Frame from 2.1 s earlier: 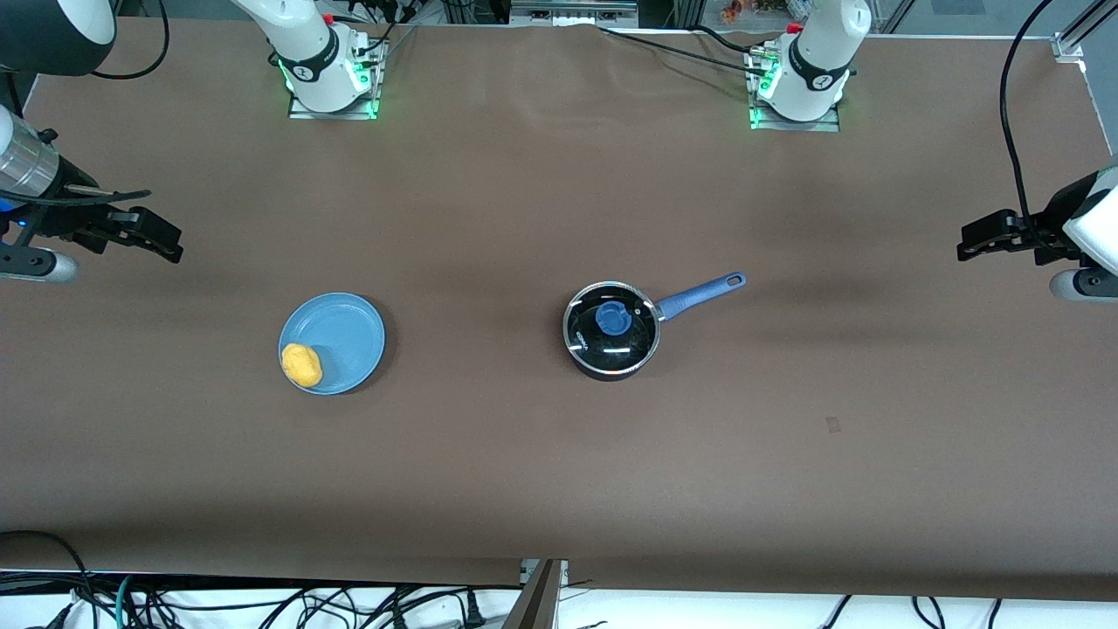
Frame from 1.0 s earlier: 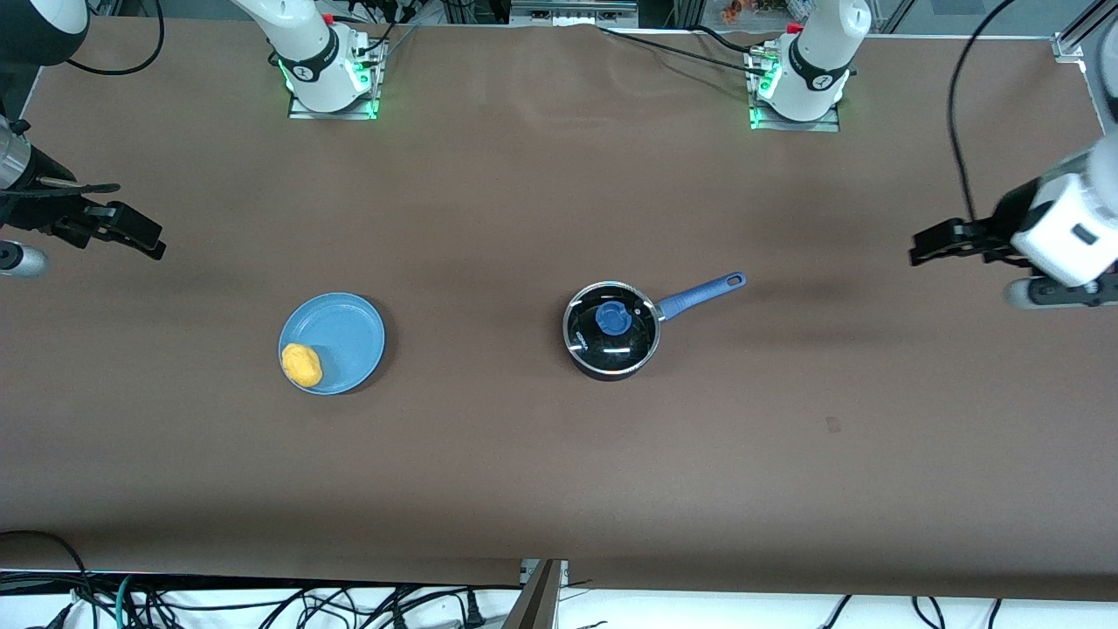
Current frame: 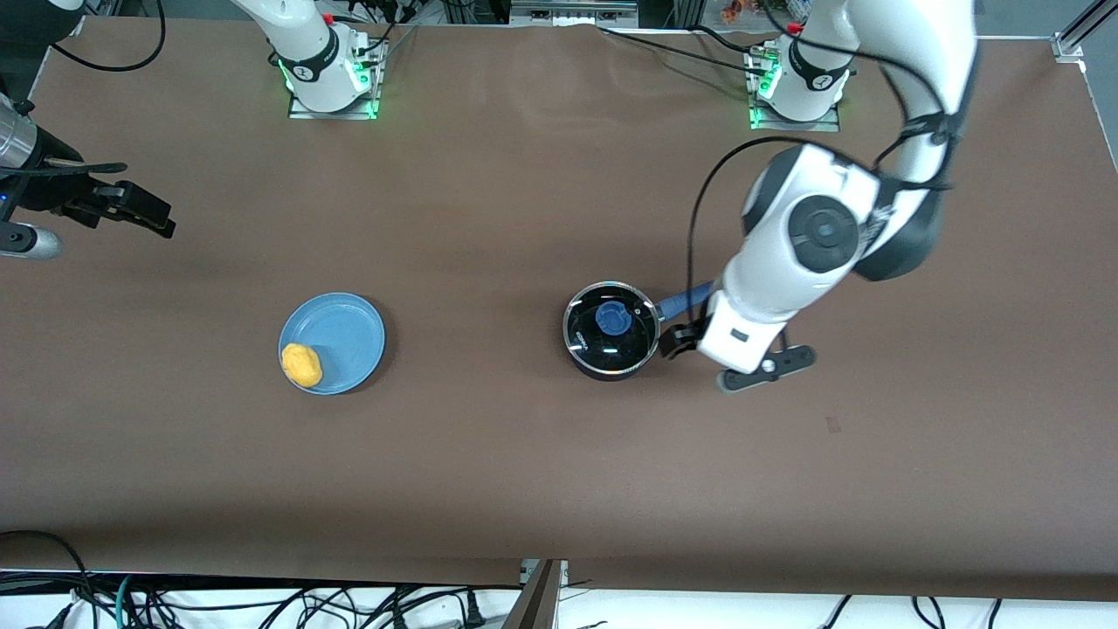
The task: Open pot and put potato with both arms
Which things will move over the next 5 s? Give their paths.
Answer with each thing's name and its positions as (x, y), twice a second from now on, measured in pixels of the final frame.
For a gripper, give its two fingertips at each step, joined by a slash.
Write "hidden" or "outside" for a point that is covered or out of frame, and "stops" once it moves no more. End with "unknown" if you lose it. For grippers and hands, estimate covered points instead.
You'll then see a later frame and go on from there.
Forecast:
glass lid with blue knob: (610, 327) (610, 327) (610, 327) (610, 327) (610, 327) (610, 327) (673, 345) (791, 367) (890, 366) stops
robot's left gripper: (669, 353)/(722, 336) (624, 362)/(672, 343) (593, 343)/(638, 322) (587, 331)/(632, 312) (589, 326)/(627, 309) (596, 324)/(624, 312) (626, 328)/(657, 317) (790, 358)/(826, 357) (893, 357)/(927, 362) stops
robot's right gripper: (101, 222)/(169, 231) (102, 220)/(170, 229) (103, 217)/(171, 226) (104, 217)/(172, 226) (109, 220)/(177, 229) (126, 235)/(192, 240) (147, 246)/(211, 249) (193, 282)/(251, 278) (282, 360)/(331, 346) (272, 374)/(319, 355) (287, 370)/(322, 356)

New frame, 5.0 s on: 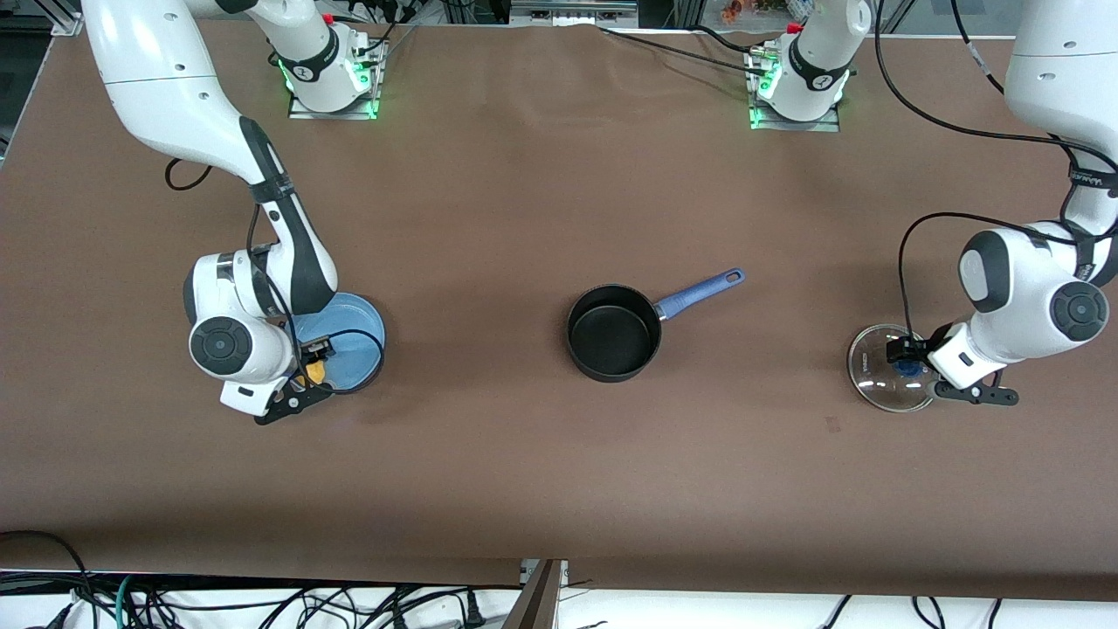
yellow potato: (307, 369) (310, 370) (383, 363) (559, 304) (615, 319) (622, 353) stops
robot's left gripper: (892, 358)/(931, 362) (923, 345)/(979, 349) (967, 267)/(1036, 266) (969, 242)/(1037, 240) (971, 249)/(1039, 247) stops
robot's right gripper: (286, 371)/(322, 356) (292, 373)/(319, 362) (368, 362)/(396, 357) (550, 296)/(577, 301) (592, 289)/(627, 299) (515, 322)/(565, 333) (334, 269)/(394, 271) (171, 168)/(239, 164) (120, 174)/(191, 169) (105, 175)/(178, 170) (100, 179)/(173, 175)

